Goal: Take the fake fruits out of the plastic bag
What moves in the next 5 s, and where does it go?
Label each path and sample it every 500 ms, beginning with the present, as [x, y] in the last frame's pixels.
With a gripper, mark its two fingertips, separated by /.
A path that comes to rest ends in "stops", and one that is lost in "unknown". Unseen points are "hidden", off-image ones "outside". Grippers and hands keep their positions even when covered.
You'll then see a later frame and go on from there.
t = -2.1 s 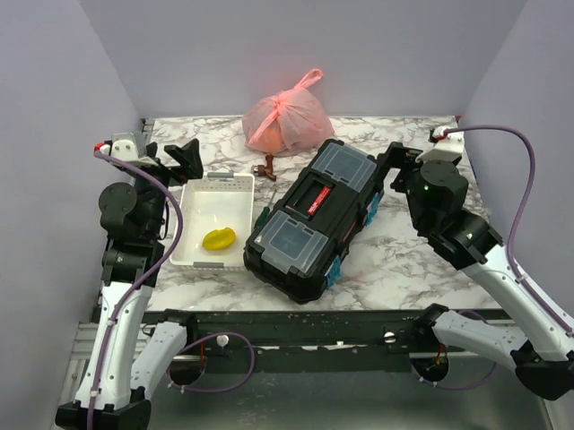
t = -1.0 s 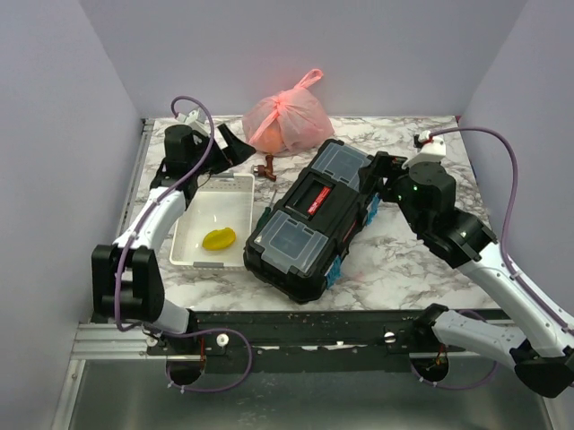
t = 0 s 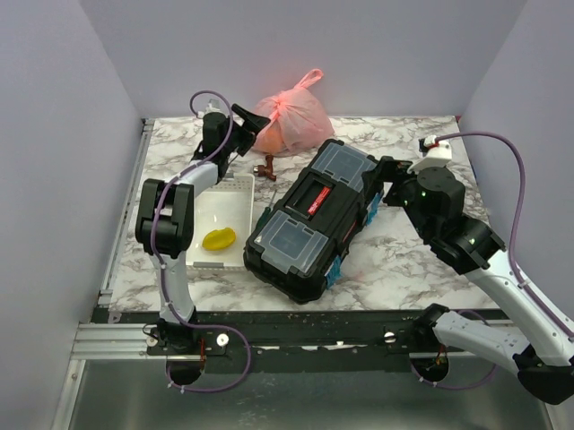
pink plastic bag: [288, 120] [290, 120] [291, 120] [297, 123] [343, 137] [387, 172] [391, 223] [379, 264] [378, 268] stops
fake orange: [270, 139] [272, 139] [273, 139] [282, 142] [300, 148] hidden hidden hidden hidden hidden hidden
robot's left gripper: [254, 136]/[266, 119] [264, 118]/[269, 112] [276, 127]/[282, 121] [292, 107]/[292, 106] [351, 100]/[351, 100] [399, 121]/[399, 121] [393, 175]/[393, 175] [358, 221]/[360, 221] [344, 210]/[362, 221] [367, 233]/[381, 252] [381, 248]/[393, 263]
robot's right gripper: [365, 172]/[400, 175] [363, 172]/[397, 174] [363, 171]/[398, 174] [366, 171]/[401, 174] [372, 170]/[406, 174] [385, 173]/[417, 183] [415, 190]/[443, 207] [386, 204]/[417, 218] [378, 234]/[406, 248] [387, 234]/[415, 250] [406, 236]/[434, 254]

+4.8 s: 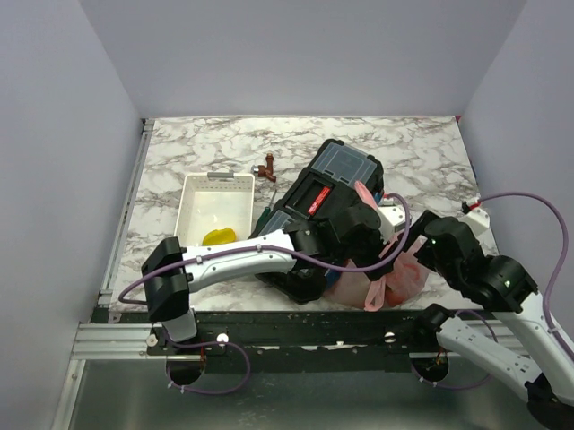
robot's left gripper: [376, 248]/[391, 268] [381, 245]/[391, 257] [382, 252]/[382, 252] [372, 241]/[372, 242] [373, 245]/[373, 245] [371, 240]/[371, 240] [360, 241]/[361, 242] [388, 224]/[399, 236] [379, 226]/[385, 232] [365, 225]/[365, 225] [373, 230]/[374, 230]
robot's right gripper: [401, 235]/[430, 252] [406, 236]/[434, 255] [398, 236]/[422, 252] [385, 243]/[407, 255] [381, 241]/[397, 250] [396, 239]/[399, 242] [416, 237]/[416, 237] [412, 235]/[412, 235] [412, 235]/[412, 235] [428, 236]/[429, 238] [398, 230]/[409, 235]

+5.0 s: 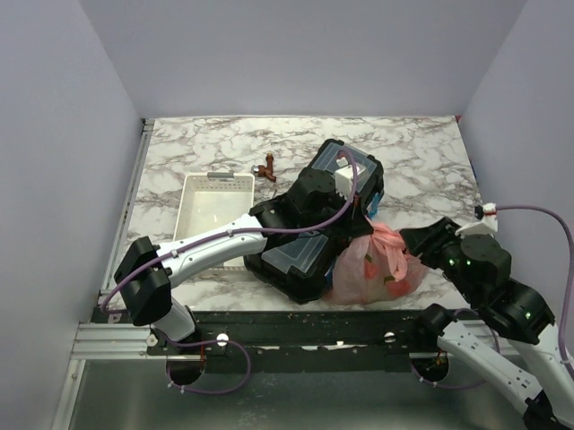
pink plastic bag: [376, 264] [376, 264] [376, 262] [377, 262] [379, 262] [381, 258] [382, 259] [382, 259] [381, 259] [381, 258] [389, 251]
fake orange: hidden hidden hidden hidden hidden hidden [388, 250] [388, 250] [388, 250] hidden [392, 238]
robot's left gripper: [373, 229]/[373, 230] [371, 229]/[372, 229] [371, 229]/[371, 229] [365, 228]/[365, 228] [348, 233]/[348, 233] [339, 226]/[340, 226] [339, 212]/[358, 230] [388, 209]/[404, 241] [383, 218]/[383, 218] [360, 224]/[360, 224] [366, 221]/[366, 221]
robot's right gripper: [402, 230]/[413, 235] [377, 234]/[396, 238] [380, 233]/[397, 239] [409, 234]/[409, 234] [417, 228]/[417, 228] [433, 229]/[433, 229] [429, 228]/[429, 228] [428, 227]/[428, 227] [429, 223]/[429, 223] [416, 207]/[416, 207] [457, 177]/[457, 177]

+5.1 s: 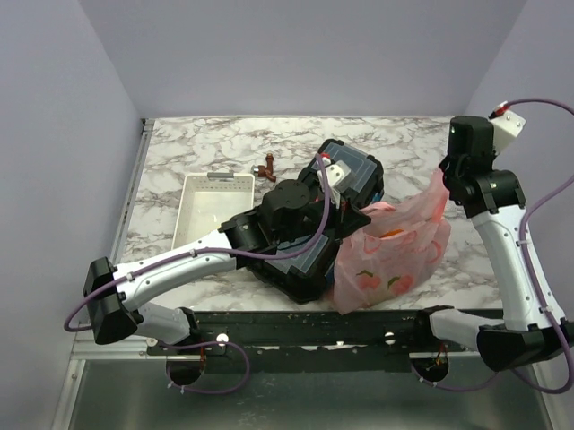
pink plastic bag: [392, 248] [391, 250] [391, 248] [392, 248] [389, 233] [393, 229] [397, 226] [399, 226] [401, 226] [402, 226] [404, 232]
fake orange: [392, 238] [392, 238] [392, 238] [392, 238] hidden hidden [383, 225] hidden hidden [388, 221] [386, 226]
robot's left gripper: [371, 218]/[371, 218] [377, 218]/[377, 219] [377, 221]/[377, 221] [376, 227]/[376, 227] [376, 230]/[376, 230] [377, 239]/[377, 240] [364, 233]/[371, 252] [368, 213]/[382, 242] [398, 272]/[398, 274] [404, 272]/[409, 285] [374, 230]/[387, 274]
robot's right gripper: [460, 160]/[460, 160] [429, 182]/[437, 186] [416, 219]/[442, 234] [426, 219]/[429, 222] [428, 191]/[428, 191] [429, 181]/[429, 181] [428, 161]/[428, 161] [433, 178]/[433, 178] [434, 170]/[434, 170] [444, 165]/[445, 166] [420, 176]/[444, 180]

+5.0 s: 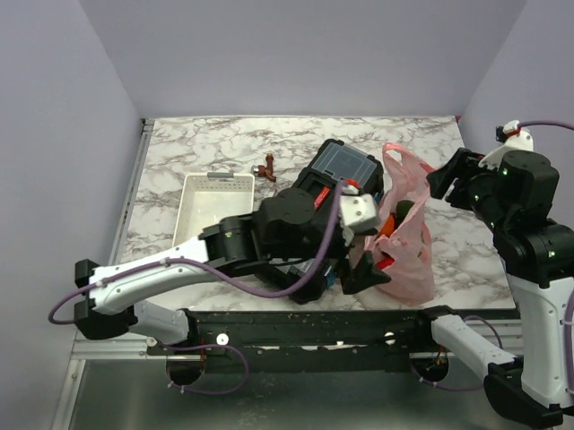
pink plastic bag: [404, 231] [405, 239] [407, 239] [407, 238] [408, 238] [405, 238] [401, 241] [396, 244] [396, 243] [400, 239] [403, 233]
robot's left gripper: [379, 234]/[391, 278] [349, 201]/[368, 228] [376, 198]/[397, 224] [409, 142]/[431, 168] [422, 166]/[429, 174] [416, 162]/[416, 163] [412, 162]/[412, 162] [396, 163]/[397, 163] [395, 158]/[396, 158] [400, 152]/[400, 152] [382, 147]/[382, 147]
robot's right gripper: [428, 174]/[452, 180] [388, 193]/[404, 196] [420, 202]/[444, 212] [420, 208]/[449, 217] [397, 221]/[423, 224] [375, 219]/[394, 210] [359, 220]/[379, 212] [334, 228]/[355, 219] [355, 226]/[379, 214] [341, 231]/[365, 220] [429, 198]/[429, 198]

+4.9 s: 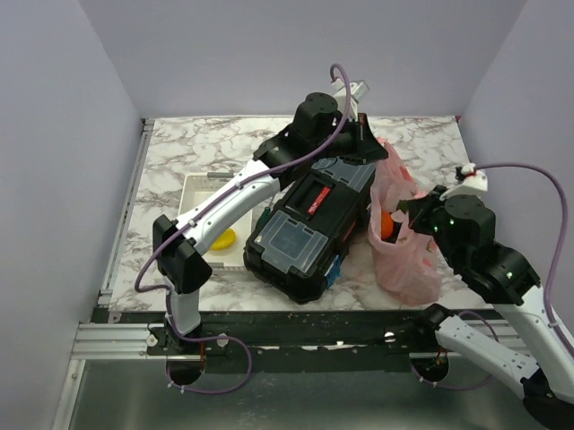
dark green fake avocado: [402, 210] [394, 212] hidden hidden [390, 215] [389, 214] hidden [396, 212] stops
red fake apple: hidden [397, 250] [397, 255] [396, 264] [408, 245] [410, 243] [410, 245] hidden hidden hidden hidden
robot's left gripper: [387, 152]/[387, 152] [371, 138]/[371, 138] [381, 152]/[382, 152] [381, 153]/[382, 153] [374, 153]/[374, 153] [373, 155]/[374, 155] [381, 148]/[381, 148] [387, 139]/[387, 139] [385, 142]/[385, 142] [380, 151]/[380, 151] [379, 151]/[379, 151]
robot's right gripper: [410, 201]/[410, 201] [468, 196]/[486, 207] [405, 175]/[439, 179] [380, 212]/[388, 214] [419, 212]/[435, 224] [394, 208]/[414, 219] [377, 220]/[394, 231] [395, 230]/[418, 251] [393, 246]/[417, 266] [391, 249]/[402, 259] [402, 234]/[405, 237]

